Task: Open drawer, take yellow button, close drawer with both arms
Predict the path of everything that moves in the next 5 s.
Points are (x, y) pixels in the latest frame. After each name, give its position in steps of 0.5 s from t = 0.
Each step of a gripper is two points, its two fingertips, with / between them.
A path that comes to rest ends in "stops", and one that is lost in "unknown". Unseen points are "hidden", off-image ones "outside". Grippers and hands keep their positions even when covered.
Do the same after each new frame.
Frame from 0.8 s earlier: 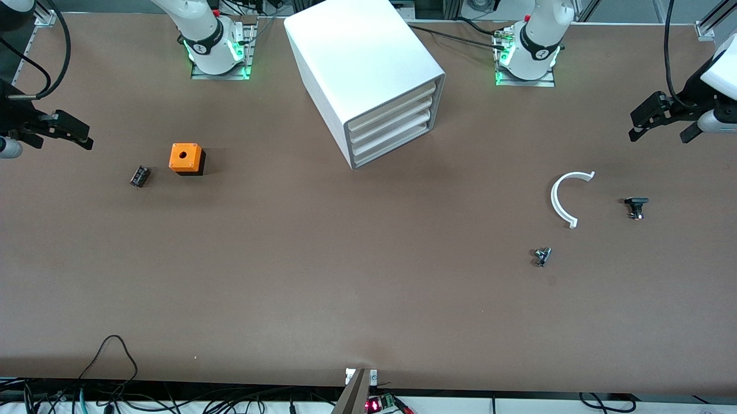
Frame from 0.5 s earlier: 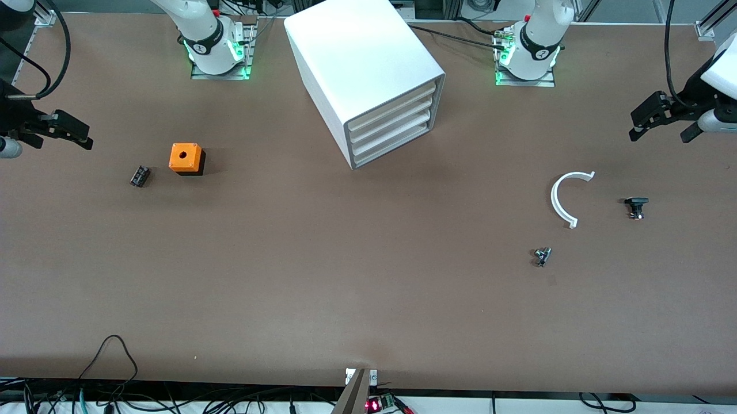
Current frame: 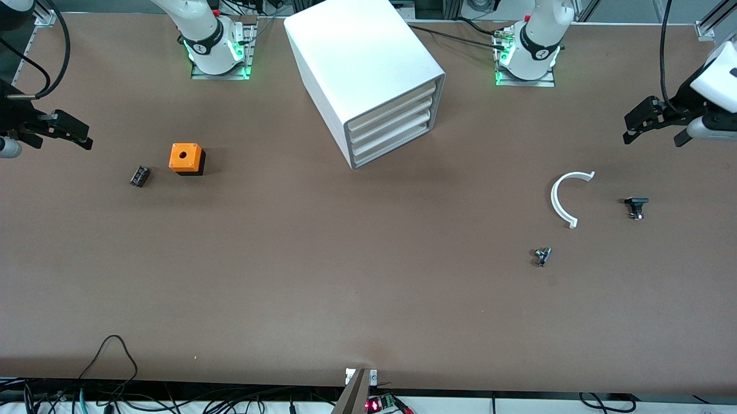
white drawer: (377, 72) (377, 72) (377, 72) (377, 72) (377, 73) (381, 81) (391, 99) (409, 130) stops
robot's left gripper: (626, 140)/(673, 143) (565, 144)/(604, 152) (466, 128)/(490, 138) (412, 105)/(433, 115) (398, 98)/(416, 107) (399, 101)/(406, 104) (421, 131)/(428, 134) (443, 164)/(458, 170) (523, 178)/(553, 188) (594, 158)/(639, 167) (615, 153)/(662, 158)
robot's right gripper: (43, 144)/(88, 146) (42, 144)/(88, 146) (42, 144)/(88, 146) (42, 146)/(88, 147) (42, 147)/(88, 149) (45, 148)/(91, 149) (60, 158)/(105, 157) (91, 160)/(136, 155) (182, 158)/(223, 142) (301, 157)/(328, 125) (384, 154)/(392, 118)

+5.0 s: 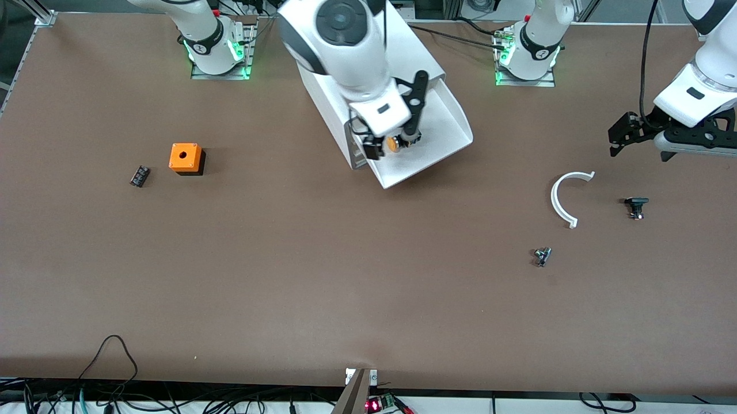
white drawer: (409, 130) (409, 130) (409, 130) (409, 130) (409, 130) (409, 130) (409, 130) (409, 130) (402, 118) (384, 87) (379, 77)
yellow button with black body: (404, 137) (404, 137) (404, 137) (404, 137) (403, 138) (403, 138) hidden hidden (178, 211) (180, 213) (186, 213)
robot's left gripper: (613, 153)/(660, 158) (617, 152)/(666, 157) (620, 152)/(668, 155) (625, 151)/(671, 152) (624, 151)/(670, 152) (595, 158)/(639, 157) (491, 184)/(526, 176) (437, 172)/(467, 161) (426, 164)/(455, 154) (395, 136)/(424, 128) (390, 131)/(420, 122)
robot's right gripper: (379, 154)/(389, 118) (404, 150)/(399, 116) (405, 153)/(398, 121) (405, 147)/(399, 129) (405, 147)/(401, 133) (391, 151)/(391, 135) (303, 196)/(316, 184) (188, 211)/(204, 206) (168, 212)/(182, 208) (171, 215)/(185, 211) (169, 214)/(192, 210)

